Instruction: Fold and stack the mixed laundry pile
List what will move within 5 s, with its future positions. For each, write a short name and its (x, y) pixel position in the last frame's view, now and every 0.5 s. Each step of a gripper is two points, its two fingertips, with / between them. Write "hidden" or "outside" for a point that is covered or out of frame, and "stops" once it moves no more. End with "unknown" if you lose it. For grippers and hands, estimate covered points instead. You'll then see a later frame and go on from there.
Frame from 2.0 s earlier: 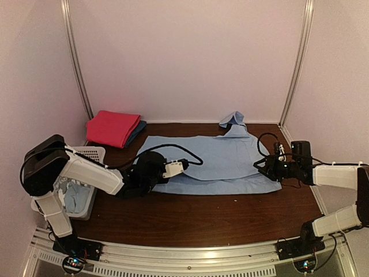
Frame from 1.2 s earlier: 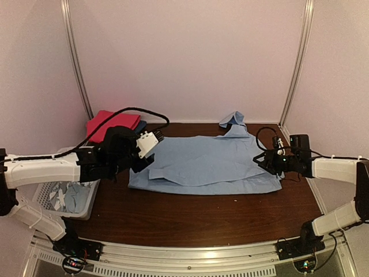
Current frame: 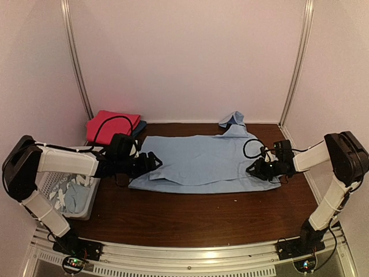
light blue long-sleeved shirt: (207, 162) (207, 162) (207, 162) (207, 162) (208, 163) (210, 169) (210, 169) (210, 169) (210, 168) (209, 166) (208, 164)
robot's left gripper: (148, 170)/(162, 163) (147, 178)/(160, 169) (155, 175)/(166, 167) (137, 153)/(151, 149) (143, 169)/(155, 168) (140, 185)/(151, 185) (143, 172)/(148, 173) (146, 180)/(150, 180) (147, 177)/(147, 177) (145, 174)/(145, 174) (136, 165)/(144, 167)
robot's right gripper: (247, 170)/(251, 173) (247, 170)/(251, 173) (247, 170)/(251, 173) (247, 170)/(251, 173) (249, 172)/(253, 174) (254, 181)/(259, 182) (259, 180)/(263, 181) (260, 184)/(264, 185) (261, 184)/(265, 185) (260, 183)/(264, 184) (260, 169)/(264, 171)

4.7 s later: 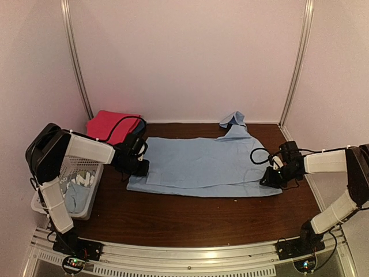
light blue long-sleeved shirt: (208, 164) (208, 164) (209, 168) (208, 184) (208, 187) (208, 187) (208, 187) (208, 187) (209, 184) (210, 180) (210, 179)
robot's left gripper: (144, 171)/(144, 171) (146, 157)/(154, 159) (154, 180)/(159, 181) (145, 197)/(152, 198) (140, 157)/(151, 157) (137, 140)/(148, 139) (138, 143)/(149, 143) (138, 142)/(147, 142) (138, 152)/(146, 153) (145, 150)/(152, 150) (150, 149)/(153, 149)
robot's right gripper: (260, 182)/(264, 183) (252, 161)/(257, 162) (248, 177)/(252, 178) (251, 203)/(255, 205) (257, 156)/(265, 159) (255, 148)/(262, 149) (248, 149)/(255, 149) (248, 148)/(248, 148) (252, 147)/(252, 147) (249, 140)/(249, 140) (248, 138)/(248, 138)

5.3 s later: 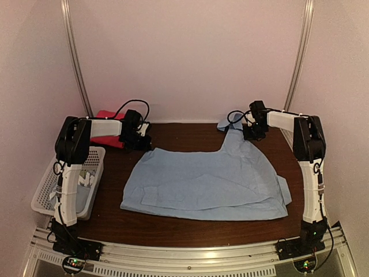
light blue long-sleeved shirt: (210, 179) (209, 178) (209, 180) (209, 182) (209, 182) (208, 181) (207, 180) (207, 181) (205, 186) (205, 191) (205, 193)
robot's left gripper: (151, 149)/(151, 149) (147, 137)/(147, 137) (140, 148)/(141, 148) (142, 142)/(149, 142) (146, 147)/(153, 149) (148, 149)/(149, 149) (147, 142)/(147, 143) (143, 147)/(143, 147) (139, 151)/(139, 151) (133, 165)/(133, 165) (127, 160)/(134, 163)
robot's right gripper: (248, 138)/(248, 138) (251, 131)/(251, 131) (252, 135)/(252, 135) (252, 140)/(252, 140) (250, 141)/(250, 141) (251, 141)/(251, 141) (252, 141)/(252, 141) (257, 140)/(257, 140) (257, 155)/(257, 155) (260, 176)/(260, 176) (254, 173)/(264, 171)

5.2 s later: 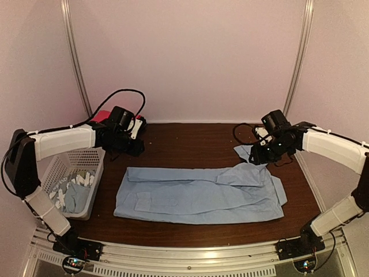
robot's left gripper: (137, 148)/(144, 151) (147, 176)/(153, 179) (142, 179)/(149, 182) (150, 161)/(161, 166) (152, 166)/(163, 171) (150, 164)/(162, 169) (155, 146)/(166, 154) (153, 150)/(163, 160) (180, 188)/(184, 206) (203, 224)/(199, 238) (208, 223)/(204, 236)
robot's right gripper: (250, 161)/(259, 159) (240, 180)/(246, 180) (241, 183)/(249, 182) (248, 141)/(259, 142) (242, 153)/(249, 152) (244, 132)/(244, 132) (216, 137)/(216, 137) (198, 184)/(198, 179) (222, 159)/(225, 152) (250, 164)/(256, 164) (252, 175)/(256, 176)

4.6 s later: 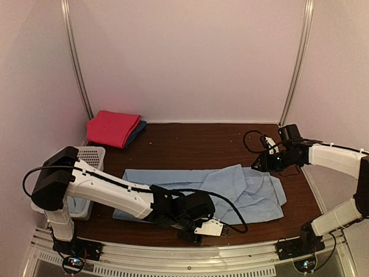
robot's left gripper: (205, 222)/(201, 236) (209, 223)/(204, 236) (213, 221)/(213, 222) (214, 138)/(214, 138) (174, 117)/(174, 117) (151, 128)/(151, 128) (163, 158)/(163, 158) (164, 175)/(164, 175) (181, 154)/(181, 154) (183, 149)/(183, 149) (170, 148)/(176, 132)
robot's right gripper: (252, 167)/(258, 167) (252, 177)/(255, 178) (251, 182)/(252, 183) (250, 183)/(250, 183) (250, 183)/(250, 183) (249, 183)/(249, 183) (253, 184)/(253, 184) (230, 165)/(239, 160) (200, 179)/(210, 164) (188, 178)/(196, 167) (205, 157)/(205, 157)

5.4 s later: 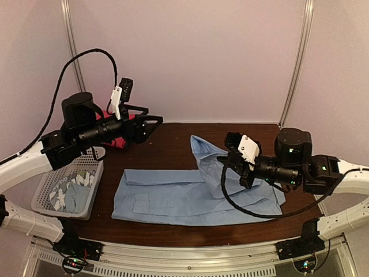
light blue long-sleeved shirt: (200, 193) (200, 195) (199, 196) (199, 196) (207, 178) (207, 182) (202, 196) (201, 197) stops
robot's left gripper: (149, 112)/(163, 121) (186, 147)/(188, 181) (197, 159)/(196, 178) (200, 167)/(200, 167) (231, 94)/(231, 95) (244, 114)/(244, 114) (270, 175)/(270, 175) (233, 174)/(233, 175) (168, 160)/(169, 160) (143, 172)/(143, 172) (140, 175)/(140, 175)
robot's right gripper: (218, 158)/(218, 158) (210, 172)/(210, 172) (208, 173)/(208, 173) (218, 169)/(221, 156) (262, 127)/(278, 124) (272, 125)/(289, 125) (260, 133)/(274, 132) (255, 137)/(268, 136) (252, 142)/(264, 141) (248, 154)/(258, 153) (240, 169)/(247, 168)

